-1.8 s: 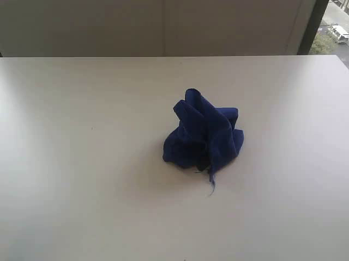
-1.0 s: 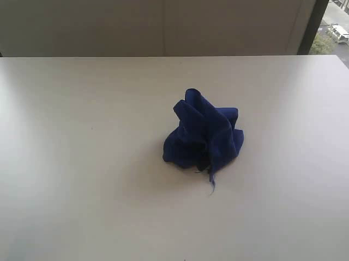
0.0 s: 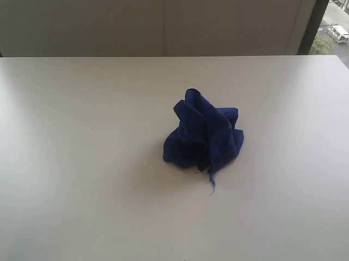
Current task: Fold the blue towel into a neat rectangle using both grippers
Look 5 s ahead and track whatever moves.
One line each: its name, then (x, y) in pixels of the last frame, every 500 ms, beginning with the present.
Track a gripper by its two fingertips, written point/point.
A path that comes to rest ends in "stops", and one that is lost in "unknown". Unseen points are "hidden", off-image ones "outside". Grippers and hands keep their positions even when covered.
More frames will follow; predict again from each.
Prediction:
robot's right gripper: outside (342, 80)/(342, 80) (241, 131)/(242, 131) (201, 151)/(212, 149) (195, 154)/(218, 150) (196, 174)/(219, 167) (199, 174)/(219, 166) (201, 173)/(218, 165) (212, 173)/(212, 173) (227, 112)/(228, 112) (243, 63)/(244, 63)

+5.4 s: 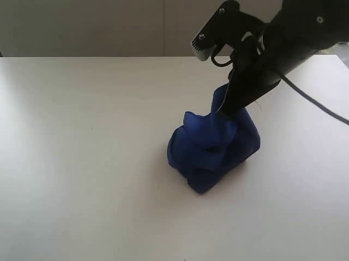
robot's left gripper: outside outside outside outside (5, 183)/(8, 183) (122, 190)/(124, 190) (182, 186)/(185, 186) (191, 184)/(212, 187) (202, 184)/(223, 189) (187, 176)/(208, 182) (185, 175)/(205, 181)

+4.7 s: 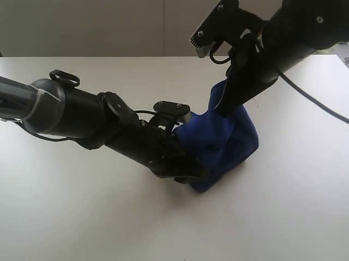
blue towel: (214, 141) (214, 141) (214, 141) (214, 140) (209, 135) (184, 130) (180, 138) (176, 144) (174, 175) (159, 186) (160, 177)
robot's left gripper: (186, 173)/(207, 179) (185, 181)/(205, 187) (190, 182)/(200, 185) (196, 178)/(198, 179) (181, 145)/(183, 146) (72, 111)/(74, 113) outside outside outside outside (51, 118)/(53, 118)
robot's right gripper: (232, 85)/(233, 85) (232, 85)/(233, 85) (232, 85)/(233, 85) (232, 85)/(233, 85) (237, 84)/(237, 84) (271, 44)/(272, 43) outside outside outside (327, 73)/(328, 73) (286, 91)/(287, 90)

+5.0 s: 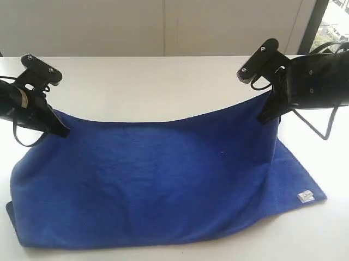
blue towel: (160, 177) (165, 169) (169, 162) (169, 162) (169, 162) (169, 162) (171, 162) (177, 162) stops
robot's left gripper: (51, 118)/(53, 118) (64, 102)/(65, 103) (50, 89)/(82, 103) (15, 82)/(33, 88) (22, 134)/(24, 134) (18, 143)/(20, 143) outside outside (4, 142)/(6, 142) (4, 181)/(12, 182) (6, 183)/(29, 187)
robot's right gripper: (286, 91)/(287, 90) (284, 92)/(284, 91) (274, 99)/(296, 83) (285, 66)/(310, 59) (303, 131)/(304, 131) (294, 164)/(294, 164) (306, 181)/(306, 181) (328, 194)/(328, 194) (309, 159)/(309, 159) (297, 150)/(297, 150) (296, 149)/(296, 149)

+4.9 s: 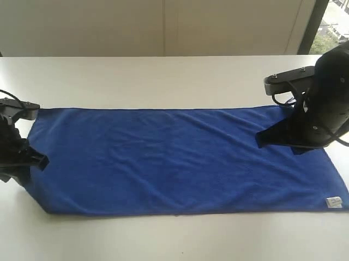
blue towel: (178, 162) (176, 162) (174, 162) (172, 163) (170, 165) (170, 165) (170, 165) (171, 162) (172, 159) (172, 156) (173, 154)
robot's left gripper: (5, 178)/(27, 181) (15, 183)/(24, 184) (6, 184)/(9, 185) outside outside (7, 152)/(9, 153) (32, 129)/(34, 129) (54, 122)/(56, 122) (65, 110)/(67, 111) (56, 106)/(67, 107) (32, 90)/(34, 90)
robot's right gripper: (296, 150)/(296, 150) (296, 149)/(296, 149) (296, 149)/(296, 149) (296, 149)/(296, 149) (296, 150)/(296, 150) (283, 135)/(283, 135) (299, 115)/(299, 115) (284, 113)/(284, 113) (291, 109)/(291, 109) (298, 93)/(298, 93) (325, 75)/(325, 75)

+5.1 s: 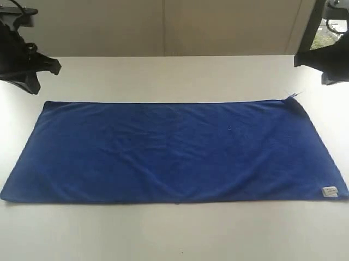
blue towel: (173, 154) (173, 154) (173, 154) (173, 154) (173, 154) (173, 154) (173, 154) (173, 154) (173, 154) (173, 154) (186, 156)
robot's left gripper: (35, 88)/(37, 88) outside outside stops
robot's right gripper: (328, 82)/(328, 82) outside outside (347, 116)/(347, 116) (319, 125)/(319, 125) (312, 133)/(324, 134) (302, 139)/(326, 142) (313, 139)/(314, 139) (301, 138)/(322, 140) (301, 144)/(324, 147) (320, 150)/(321, 150)

